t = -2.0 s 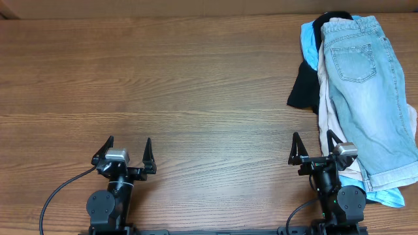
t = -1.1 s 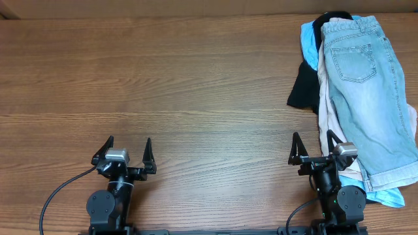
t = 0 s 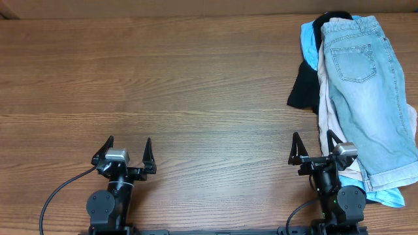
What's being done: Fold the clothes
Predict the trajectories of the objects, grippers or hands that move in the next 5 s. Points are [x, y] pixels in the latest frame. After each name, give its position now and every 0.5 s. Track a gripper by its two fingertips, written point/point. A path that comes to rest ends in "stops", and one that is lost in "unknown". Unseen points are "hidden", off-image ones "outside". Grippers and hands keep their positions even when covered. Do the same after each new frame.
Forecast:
light blue denim shorts: [370, 101] [370, 101] [370, 101] [370, 101] [370, 101] [370, 101] [370, 101] [370, 101] [370, 101] [366, 101] [327, 107]
robot's left gripper: [113, 137]/[148, 139] [110, 133]/[147, 135] [109, 127]/[148, 134] [107, 100]/[146, 104] [117, 87]/[150, 86] [124, 92]/[154, 91] [126, 92]/[156, 91] [126, 91]/[156, 91] [126, 91]/[156, 90] [118, 71]/[146, 70] [69, 61]/[104, 55]
robot's right gripper: [295, 133]/[327, 131] [295, 132]/[328, 130] [312, 119]/[352, 116] [312, 70]/[355, 68] [298, 55]/[333, 56] [391, 57]/outside [396, 81]/outside [393, 83]/[410, 92] [393, 91]/[393, 91] [387, 75]/[387, 75] [262, 75]/[263, 75]

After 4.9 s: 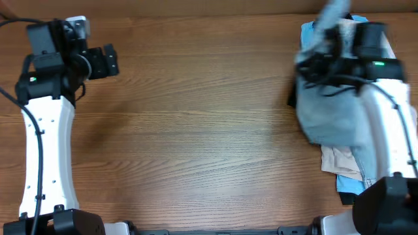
light blue denim shorts: [343, 103] [264, 123] [253, 125] [253, 125] [251, 124] [245, 120] [239, 117] [239, 117] [239, 117] [238, 118] [234, 121]
robot's left gripper: [79, 60]/[112, 54] [47, 68]/[84, 58] [90, 66]/[120, 63] [160, 88]/[177, 91] [185, 106]/[185, 106] [186, 82]/[186, 82] [164, 53]/[170, 53] [146, 26]/[167, 27] [145, 27]/[168, 27] [139, 26]/[162, 26] [133, 26]/[156, 25]
robot's right gripper: [287, 70]/[288, 70] [169, 122]/[176, 118] [226, 79]/[249, 81] [269, 72]/[292, 77] [272, 74]/[294, 78] [271, 82]/[291, 87] [231, 84]/[251, 83] [228, 107]/[237, 106] [225, 115]/[226, 114] [203, 134]/[203, 134] [169, 207]/[180, 195]

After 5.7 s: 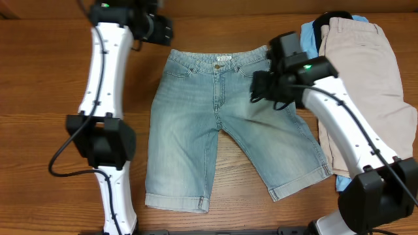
light blue denim shorts: [227, 125] [227, 125] [227, 125] [216, 118] [178, 116] [146, 127] [148, 128] [148, 128] [148, 128] [150, 126] [164, 119]
robot's left gripper: [154, 31]/[175, 35] [219, 59]/[233, 75] [213, 67]/[226, 82] [190, 58]/[210, 68] [109, 79]/[137, 76] [80, 115]/[107, 101] [73, 46]/[107, 35] [79, 40]/[113, 32] stops
robot's right gripper: [252, 90]/[271, 93] [278, 84]/[299, 91] [280, 84]/[301, 91] [279, 84]/[301, 91] [278, 82]/[301, 89] [262, 87]/[283, 93] [221, 120]/[235, 119] [213, 160]/[224, 156] [199, 179]/[210, 172] [209, 178]/[209, 178] [243, 140]/[243, 140]

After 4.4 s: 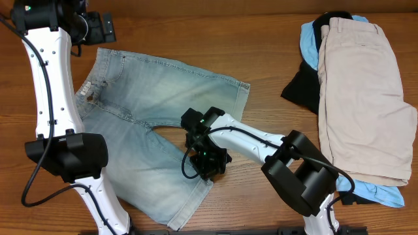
light blue denim shorts: [148, 128] [161, 120] [175, 113] [181, 110] stops
robot's left gripper: [78, 39]/[113, 33] [78, 39]/[113, 33] [74, 38]/[110, 34] [46, 59]/[91, 49] [36, 117]/[78, 91] [65, 160]/[87, 130] [94, 174]/[105, 151] [102, 164]/[107, 151] [104, 158]/[104, 157] [104, 157]/[105, 157] [97, 139]/[97, 139]
robot's right gripper: [208, 179]/[208, 179] [234, 148]/[234, 148] [257, 111]/[264, 112] [273, 67]/[292, 68] [276, 96]/[317, 107] [260, 127]/[292, 137] [258, 145]/[284, 154] [248, 155]/[269, 160] [250, 171]/[266, 175] [256, 173]/[257, 173] [269, 152]/[270, 152]

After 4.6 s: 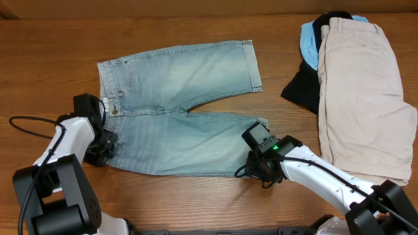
light blue denim shorts: [181, 110] [182, 111] [183, 113] [171, 110] [164, 102] [162, 96] [160, 92] [160, 91] [160, 91] [164, 97] [165, 98]
robot's left gripper: [105, 157]/[105, 157] [94, 137]/[94, 137] [84, 143]/[85, 143] [80, 128]/[81, 128] [71, 94]/[72, 94] [74, 90]/[75, 90] [58, 85]/[78, 59] [59, 92]/[88, 71] [62, 96]/[92, 76] [65, 105]/[96, 86] [71, 94]/[104, 82]
robot's right gripper: [256, 173]/[257, 173] [273, 145]/[274, 145] [284, 152]/[284, 152] [257, 97]/[258, 97] [245, 74]/[245, 74] [242, 73]/[243, 73] [231, 60]/[259, 64] [228, 86]/[254, 85] [233, 97]/[245, 97] [244, 115]/[245, 115] [242, 108]/[262, 109]

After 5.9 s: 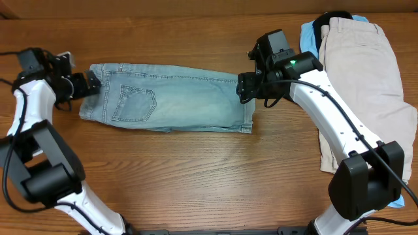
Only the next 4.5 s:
light blue denim shorts: [166, 99] [166, 99] [173, 101] [176, 102] [158, 95] [179, 93] [194, 93] [203, 98] stops
robot's left gripper: [75, 91]/[101, 83] [90, 102]/[111, 95] [108, 107]/[111, 105] [110, 108]/[111, 108] [96, 80]/[97, 79] [137, 64]/[138, 64] [189, 64]/[191, 64] [196, 76]/[225, 83] [193, 89]/[221, 99] [221, 104]/[240, 127]
robot's right gripper: [238, 93]/[259, 92] [239, 92]/[261, 90] [241, 91]/[263, 89] [250, 86]/[251, 86] [240, 106]/[240, 106] [238, 108]/[239, 108] [238, 108]/[238, 108] [254, 65]/[265, 68] [284, 52]/[304, 59] [288, 57]/[313, 64]

